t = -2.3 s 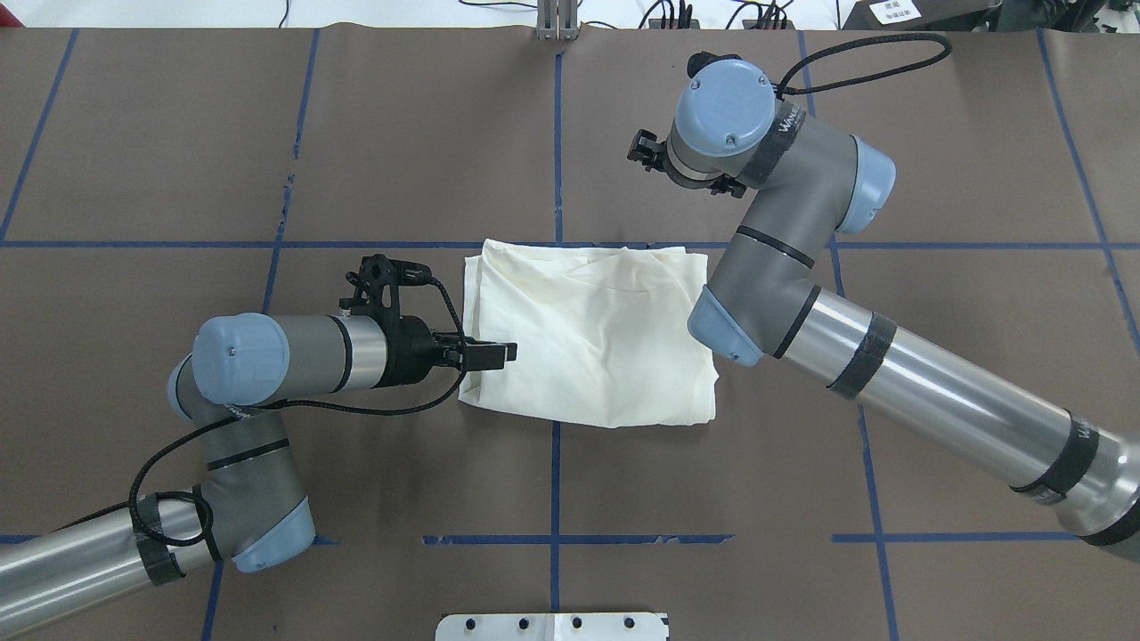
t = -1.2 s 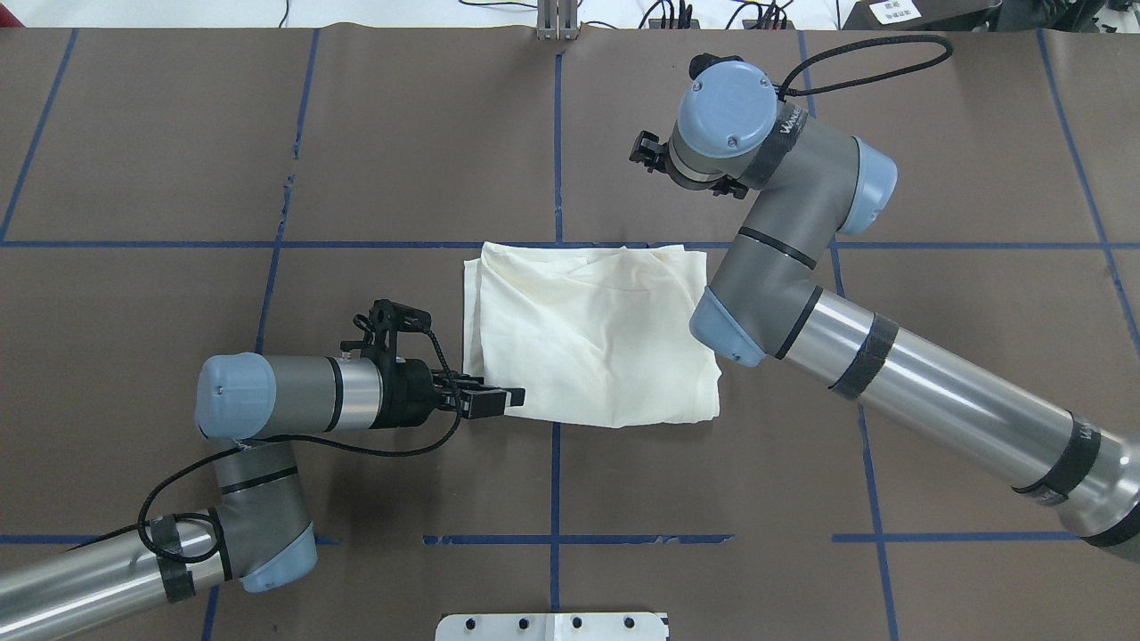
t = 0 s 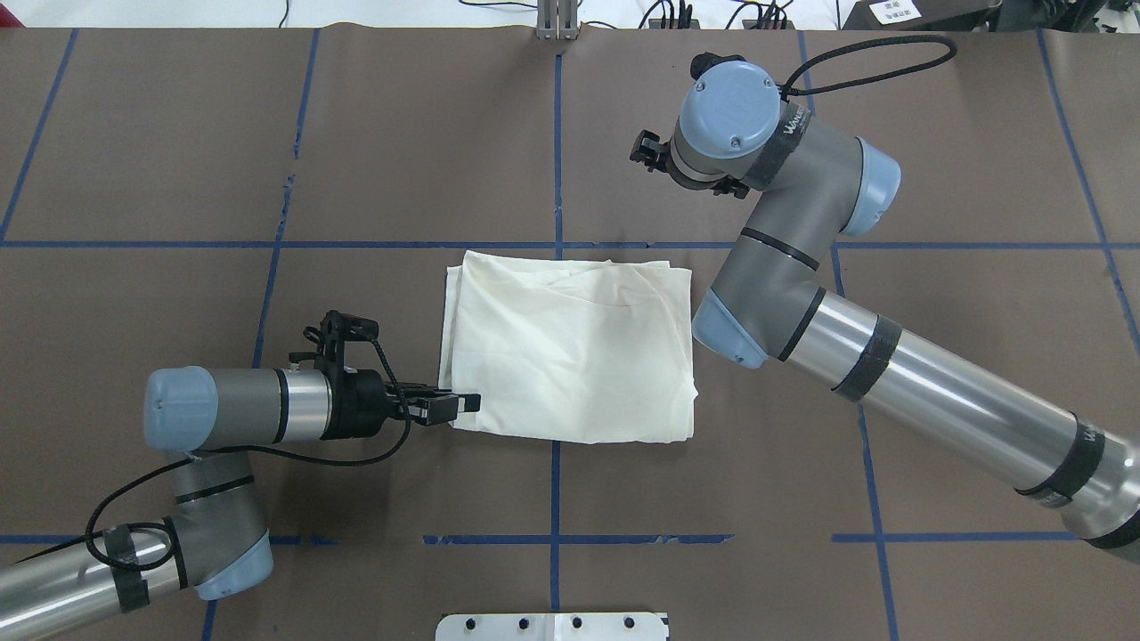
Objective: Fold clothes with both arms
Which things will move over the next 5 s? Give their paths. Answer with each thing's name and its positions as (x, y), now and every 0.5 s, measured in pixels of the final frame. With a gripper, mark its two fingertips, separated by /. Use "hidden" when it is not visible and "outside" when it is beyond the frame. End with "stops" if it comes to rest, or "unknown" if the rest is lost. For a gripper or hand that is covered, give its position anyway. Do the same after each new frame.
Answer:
robot's left gripper: (469, 397)/(477, 400) (431, 368)/(464, 373) (474, 352)/(509, 340) (483, 396)/(520, 386) (481, 419)/(519, 410) (464, 420)/(502, 411) (462, 409)/(500, 400) (437, 350)/(484, 334) (370, 310)/(435, 306) (213, 244)/(289, 264) outside/(47, 222)
robot's right gripper: (654, 167)/(714, 188) (654, 167)/(714, 188) (654, 168)/(714, 189) (653, 169)/(712, 190) (652, 169)/(712, 190) (651, 170)/(712, 192) (650, 172)/(711, 193) (672, 177)/(736, 190) (774, 165)/(846, 164) (933, 159)/(1008, 145) (1126, 205)/outside

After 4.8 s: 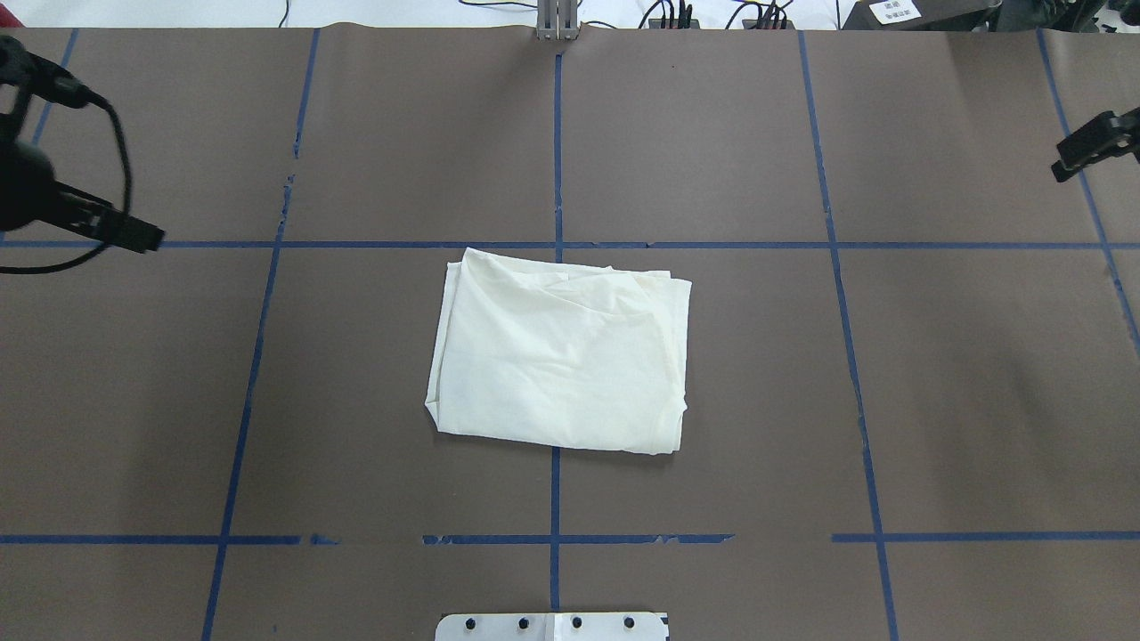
robot's left gripper: (78, 207)/(155, 240) outside outside outside outside outside outside outside outside stops
robot's right gripper: (1057, 176)/(1132, 160) outside outside outside outside outside outside outside outside outside outside

